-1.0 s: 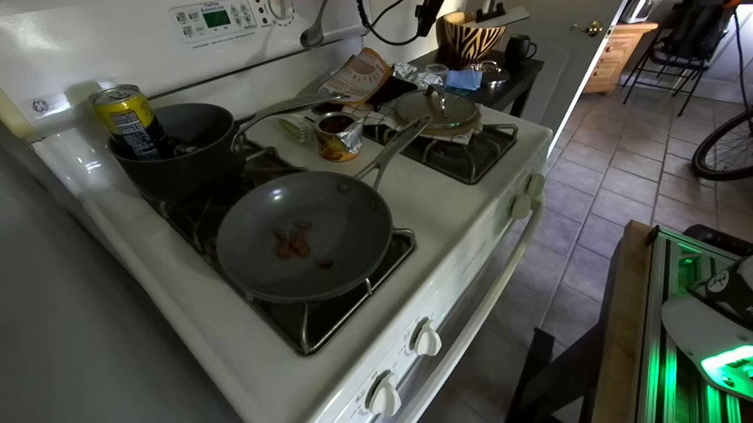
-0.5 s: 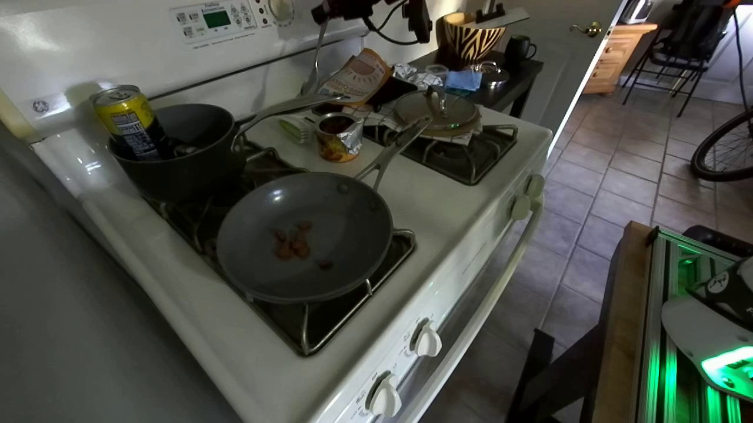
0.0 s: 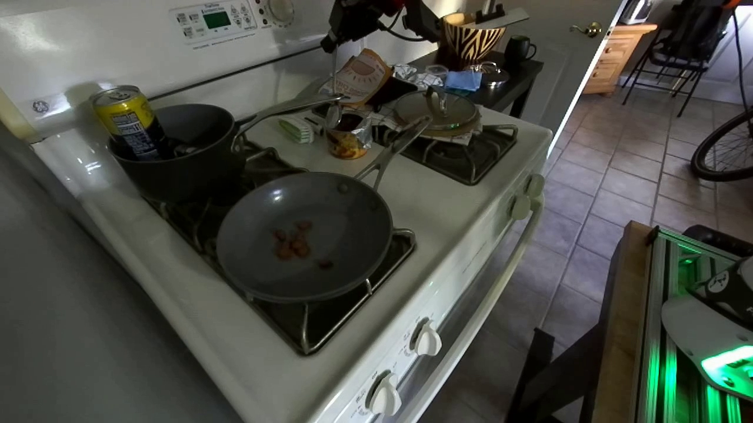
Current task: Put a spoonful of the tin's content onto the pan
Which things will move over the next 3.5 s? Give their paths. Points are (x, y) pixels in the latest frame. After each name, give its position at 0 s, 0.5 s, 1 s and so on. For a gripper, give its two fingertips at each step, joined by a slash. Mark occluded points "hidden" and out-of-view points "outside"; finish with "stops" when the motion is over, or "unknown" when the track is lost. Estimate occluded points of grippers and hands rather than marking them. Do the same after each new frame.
metal spoon: (333, 93) (334, 81) (348, 80) (353, 83) (348, 93) (331, 104) stops
gripper: (326, 50)/(324, 50) (326, 37)/(324, 36) (341, 39)/(339, 38) (340, 43)/(338, 42) (334, 52)/(332, 52) (317, 74)/(316, 74) (330, 67)/(321, 63) (339, 37)/(323, 25)

